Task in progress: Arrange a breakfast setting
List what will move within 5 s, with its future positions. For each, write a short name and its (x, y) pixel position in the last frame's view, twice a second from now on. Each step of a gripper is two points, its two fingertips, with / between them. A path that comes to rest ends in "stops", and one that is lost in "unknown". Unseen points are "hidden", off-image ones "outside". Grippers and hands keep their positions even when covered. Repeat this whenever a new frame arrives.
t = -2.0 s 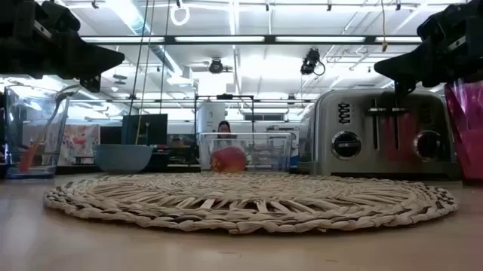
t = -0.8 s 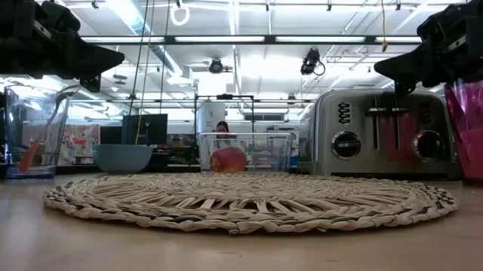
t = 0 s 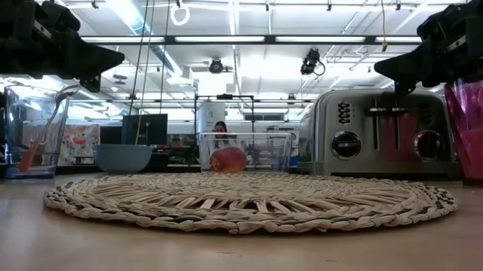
robot's left gripper: (126, 61)/(125, 60) (126, 60)/(125, 60) (126, 61)/(125, 60) (126, 61)/(125, 60) (126, 61)/(125, 60) (125, 44)/(125, 43) (129, 9)/(129, 8) (157, 45)/(157, 44) (145, 106)/(150, 105) (143, 122)/(156, 122) (156, 127)/(168, 129)
robot's right gripper: (372, 68)/(371, 69) (372, 68)/(371, 69) (373, 23)/(372, 25) outside outside outside outside outside outside outside outside

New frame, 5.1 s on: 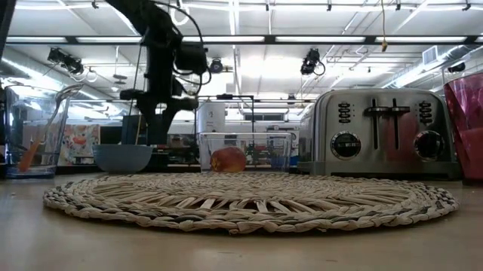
blue bowl: (123, 158) (122, 158) (121, 158) (123, 149) (166, 94) (218, 87) (260, 128) (270, 142) (273, 147) stops
robot's left gripper: (154, 132)/(166, 134) (147, 139)/(158, 142) (143, 154)/(153, 156) (147, 153)/(149, 153) (182, 85)/(182, 85) (237, 31)/(237, 31) (277, 110)/(277, 110) (273, 129)/(273, 129) (269, 131)/(269, 131) (237, 33)/(232, 11) outside

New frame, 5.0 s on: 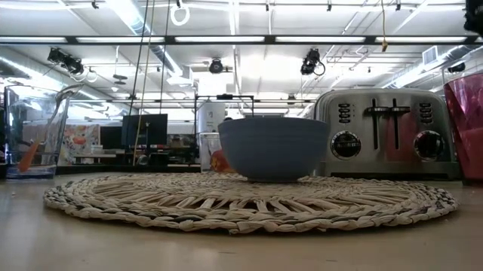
green plate: hidden hidden (473, 81) (374, 60) (221, 56) (150, 95) (134, 130) (126, 151) (117, 172) stops
robot's right gripper: outside outside outside outside (360, 77)/(356, 76) (268, 140)/(265, 138) (264, 160)/(256, 156) (263, 125)/(238, 112) outside/(278, 2) (338, 59)/(349, 59) (327, 92)/(338, 94)

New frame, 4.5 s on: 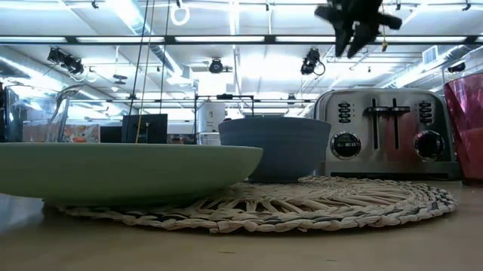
slice of toast: hidden hidden hidden (328, 92) (291, 23) hidden (138, 18) (130, 114) (137, 137) (137, 137) hidden
robot's right gripper: (338, 59)/(349, 59) (327, 92)/(338, 94) (325, 100)/(333, 100) (329, 87)/(331, 87) (302, 11)/(303, 12) outside outside (155, 94)/(154, 91) (166, 131)/(159, 117) (175, 65)/(168, 48) outside

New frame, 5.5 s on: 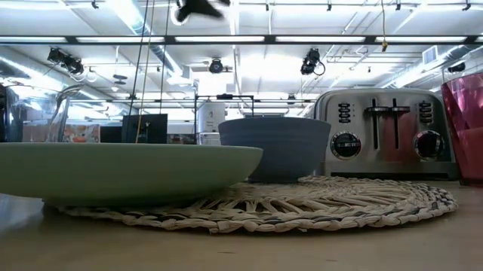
robot's left gripper: (225, 20)/(232, 7) (241, 101)/(253, 94) (247, 124)/(260, 120) (236, 153)/(248, 152) (228, 155)/(240, 154) (227, 162)/(233, 162) (231, 150)/(231, 150) (233, 99)/(233, 99) (252, 107)/(257, 105) (259, 146)/(268, 144) (235, 142)/(243, 141)

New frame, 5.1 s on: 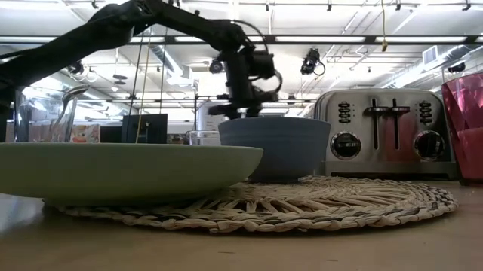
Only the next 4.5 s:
robot's left gripper: (246, 138)/(254, 136) (268, 146)/(275, 145) (240, 143)/(246, 142) (246, 143)/(257, 142) (242, 154)/(253, 153) (234, 161)/(245, 161) (235, 162)/(243, 163) (237, 162)/(243, 162) (246, 161)/(252, 162) (249, 164)/(252, 164)

